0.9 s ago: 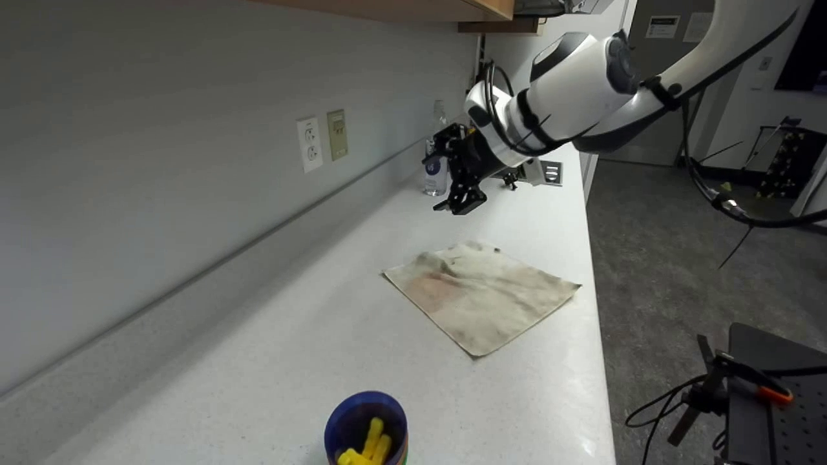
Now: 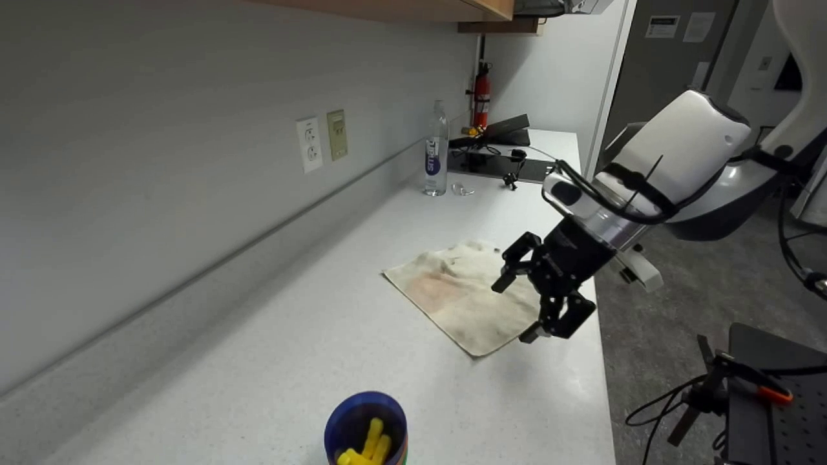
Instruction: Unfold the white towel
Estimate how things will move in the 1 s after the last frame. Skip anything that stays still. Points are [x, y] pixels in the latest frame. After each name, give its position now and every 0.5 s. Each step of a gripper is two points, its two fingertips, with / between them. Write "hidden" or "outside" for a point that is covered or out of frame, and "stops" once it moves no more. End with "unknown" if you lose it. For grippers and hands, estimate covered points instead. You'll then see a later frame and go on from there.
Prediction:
gripper: [497, 293]/[523, 339] [512, 303]/[539, 350] [512, 304]/[539, 351]

